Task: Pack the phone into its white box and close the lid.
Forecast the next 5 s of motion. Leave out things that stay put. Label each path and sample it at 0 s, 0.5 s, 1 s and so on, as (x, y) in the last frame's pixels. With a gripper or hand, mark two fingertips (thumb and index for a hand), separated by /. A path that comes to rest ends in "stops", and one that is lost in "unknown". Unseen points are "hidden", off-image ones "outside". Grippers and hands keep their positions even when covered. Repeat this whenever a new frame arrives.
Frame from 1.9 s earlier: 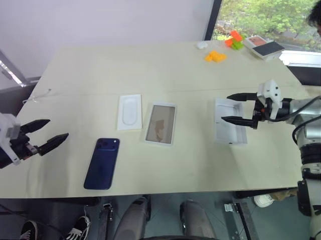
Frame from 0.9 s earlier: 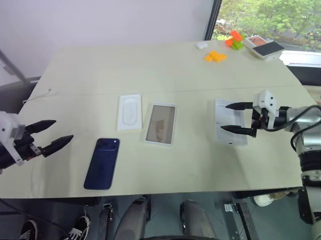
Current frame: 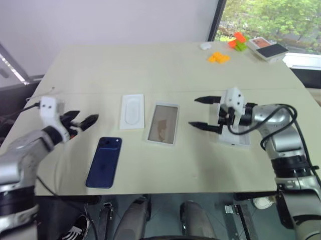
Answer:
white insert tray: (132, 112) (131, 112) (131, 112) (134, 113) (137, 111) (150, 114) (159, 120) (160, 121) (159, 119) (156, 119) (157, 122)
white box base with brown interior: (164, 124) (162, 124) (162, 124) (162, 124) (163, 124) (163, 124) (162, 124) (162, 124) (159, 121) (157, 123) (157, 123)
left gripper: (80, 111)/(99, 115) (123, 109)/(124, 113) (133, 107)/(130, 111) (129, 111)/(128, 114) (130, 109)/(130, 111) (143, 111)/(142, 113) (154, 116)/(152, 118) (158, 116)/(156, 119) (165, 115)/(161, 119) (165, 109)/(164, 111) (157, 106)/(156, 108)
right gripper: (194, 100)/(188, 122) (188, 103)/(182, 125) (186, 103)/(180, 125) (186, 102)/(180, 124) (189, 101)/(182, 124) (194, 108)/(188, 130) (196, 110)/(191, 132) (195, 107)/(190, 130) (195, 106)/(189, 127) (193, 104)/(187, 127) (193, 104)/(187, 127)
human hand: outside (316, 102)/(318, 106) (311, 97)/(314, 103) (309, 95)/(312, 101) (311, 96)/(314, 102) (311, 97)/(314, 103) (312, 97)/(315, 103) (311, 96)/(314, 102) stops

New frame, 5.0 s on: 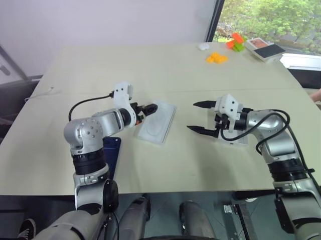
white insert tray: (157, 122) (157, 122) (157, 122) (157, 122) (157, 122) (160, 123) (165, 123) stops
white box base with brown interior: (157, 123) (157, 123) (157, 123) (157, 123) (157, 123) (160, 124) (165, 124) stops
left gripper: (157, 106)/(156, 108) (157, 115)/(156, 117) (158, 120)/(157, 122) (155, 112)/(154, 114) (143, 118)/(142, 120) (144, 125)/(143, 127) (149, 128)/(148, 130) (134, 127)/(133, 129) (96, 133)/(95, 135) (77, 148)/(76, 149) (89, 156)/(86, 158)
right gripper: (193, 104)/(187, 127) (193, 104)/(187, 125) (194, 103)/(187, 125) (195, 103)/(188, 125) (194, 103)/(187, 124) (194, 102)/(187, 124) (194, 102)/(187, 123) (186, 103)/(180, 123) (167, 107)/(162, 122) (146, 130)/(145, 135) (142, 146)/(142, 148)
human hand: (309, 95)/(312, 101) (309, 95)/(312, 100) (309, 94)/(312, 99) (309, 93)/(312, 99) (309, 93)/(312, 98) (309, 93)/(312, 98) (308, 92)/(311, 98) (308, 92)/(311, 98) (307, 92)/(310, 98) (304, 90)/(308, 96) (303, 89)/(307, 97)

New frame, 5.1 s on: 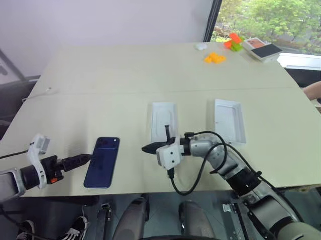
white insert tray: (165, 123) (166, 123) (162, 124) (159, 124) (159, 123) (159, 123) (159, 124) (156, 124) (156, 124) (153, 124) (152, 123)
white box base with brown interior: (165, 124) (166, 124) (162, 125) (159, 125) (159, 124) (159, 124) (159, 125) (156, 125) (156, 125) (153, 125) (152, 124)
dark blue phone: (102, 163) (103, 162) (108, 163) (114, 164) (118, 164) (117, 164) (115, 164) (114, 163) (114, 160) (110, 161) (111, 163)
white box lid: (230, 122) (230, 122) (225, 121) (219, 119) (220, 119) (221, 119) (219, 119) (216, 118) stops
left gripper: (93, 157)/(89, 160) (100, 157)/(92, 162) (107, 158)/(98, 163) (114, 158)/(103, 164) (117, 160)/(107, 165) (114, 163)/(106, 167) (114, 163)/(106, 167) (115, 160)/(108, 164) (115, 156)/(109, 161) (127, 159)/(119, 163) (125, 160)/(120, 164)
right gripper: (142, 149)/(142, 150) (136, 157)/(136, 159) (133, 152)/(133, 154) (130, 147)/(130, 149) (129, 144)/(130, 146) (133, 151)/(133, 152) (127, 160)/(128, 161) (126, 157)/(126, 159) (126, 156)/(127, 157) (123, 157)/(124, 158) (122, 157)/(123, 158)
human hand: (302, 89)/(307, 97) (306, 95)/(311, 103) (296, 92)/(302, 100) (287, 90)/(293, 97) (287, 89)/(294, 96) (290, 89)/(294, 94) (292, 92)/(297, 101) (289, 94)/(293, 100) (288, 91)/(293, 97) (289, 93)/(295, 101) (290, 94)/(296, 102)

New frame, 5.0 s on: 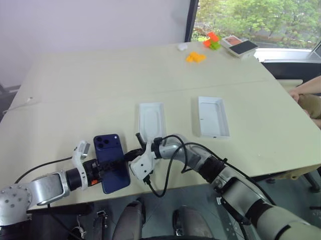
white insert tray: (152, 123) (154, 122) (154, 119) (153, 119) (154, 119) (155, 122) (159, 127) (153, 134) (158, 134) stops
white box base with brown interior: (152, 124) (154, 123) (154, 121) (153, 121) (154, 121) (155, 123) (159, 128) (153, 136) (158, 135) stops
dark blue phone: (111, 163) (108, 162) (98, 140) (100, 136) (100, 139) (100, 139) (100, 138) (106, 132) (124, 126) (150, 125) (154, 131)
white box lid: (213, 118) (216, 116) (218, 114) (216, 113) (217, 113) (218, 114) (217, 114) (216, 113) (220, 115) stops
left gripper: (125, 160)/(120, 164) (120, 160)/(117, 163) (111, 138)/(109, 141) (112, 134)/(110, 137) (112, 137)/(110, 140) (112, 137)/(110, 140) (113, 136)/(111, 140) (120, 131)/(118, 134) (136, 125)/(134, 128) (156, 125)/(154, 128) (159, 131)/(157, 134)
right gripper: (122, 157)/(123, 158) (126, 153)/(126, 155) (143, 130)/(143, 131) (152, 125)/(151, 148) (152, 130)/(150, 151) (152, 136)/(152, 144) (157, 143)/(157, 149) (151, 150)/(152, 161) (154, 122)/(152, 145) (179, 116)/(178, 137) (177, 115)/(175, 136)
human hand: (290, 94)/(296, 102) (294, 94)/(301, 103) (297, 89)/(303, 98) (295, 88)/(302, 97) (295, 90)/(302, 99) (296, 91)/(302, 100) (295, 91)/(302, 99) (293, 89)/(300, 98) (297, 93)/(304, 102) (295, 91)/(302, 100) (297, 92)/(304, 101)

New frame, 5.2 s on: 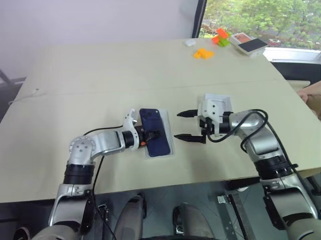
white insert tray: (159, 134) (157, 134) (153, 134) (152, 134) (151, 134) (151, 134) (151, 134) hidden hidden hidden hidden
white box base with brown interior: (159, 135) (157, 135) (153, 135) (152, 135) (151, 134) (151, 134) (151, 134) (151, 134) (159, 135) (169, 134) (179, 132)
dark blue phone: (155, 133) (155, 133) (152, 131) (151, 132) (150, 134) (150, 134) (151, 134) (150, 134) (158, 134) (168, 133) (179, 132)
left gripper: (160, 133)/(157, 136) (170, 129)/(158, 135) (164, 125)/(151, 131) (154, 122)/(144, 127) (144, 121)/(138, 125) (141, 124)/(139, 126) (145, 129)/(144, 131) (138, 125)/(137, 127) (142, 126)/(141, 128) (154, 130)/(153, 132) (165, 128)/(164, 130)
right gripper: (177, 115)/(174, 136) (176, 113)/(173, 134) (175, 112)/(171, 134) (173, 111)/(169, 132) (169, 109)/(166, 129) (161, 114)/(158, 126) (154, 134)/(154, 136) (159, 128)/(159, 130) (170, 123)/(170, 125) (181, 127)/(181, 129) (191, 127)/(191, 129)
human hand: (298, 93)/(305, 102) (296, 92)/(303, 101) (296, 92)/(302, 101) (297, 92)/(303, 101) (297, 92)/(304, 101) (297, 92)/(303, 101) (297, 92)/(303, 101) (293, 92)/(300, 100) (299, 95)/(305, 103) (303, 97)/(309, 105) (305, 97)/(310, 105)

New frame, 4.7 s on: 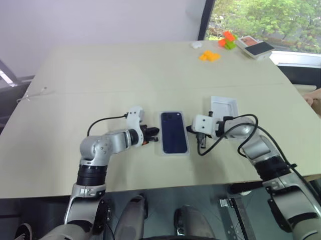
white box base with brown interior: (174, 133) (183, 132) (185, 134) (184, 134) (182, 133) (181, 133) (178, 132) stops
dark blue phone: (174, 133) (182, 131) (185, 133) (184, 133) (181, 132) (181, 132) (177, 131) stops
white box lid: (226, 118) (226, 118) (225, 117) (225, 117) (223, 115) (221, 115) (218, 112) (193, 106) (169, 100) (151, 118) (154, 124)
left gripper: (160, 130)/(159, 131) (168, 127)/(168, 129) (170, 130)/(169, 131) (164, 127)/(162, 128) (134, 107)/(147, 113) (125, 109)/(134, 121) (125, 106)/(136, 119) (125, 106)/(136, 118) (124, 106)/(136, 117) (124, 106)/(136, 116) (127, 113)/(139, 122)
right gripper: (186, 127)/(186, 129) (195, 127)/(195, 129) (197, 128)/(197, 130) (195, 120)/(196, 121) (203, 113)/(196, 116) (209, 109)/(195, 116) (206, 114)/(203, 118) (187, 109)/(183, 110) (167, 104)/(162, 103) (153, 121)/(147, 119) (154, 123)/(149, 121)
human hand: (305, 97)/(310, 105) (305, 97)/(310, 105) (303, 95)/(309, 104) (302, 94)/(308, 102) (299, 90)/(305, 98) (298, 89)/(304, 98) (292, 87)/(298, 95) stops

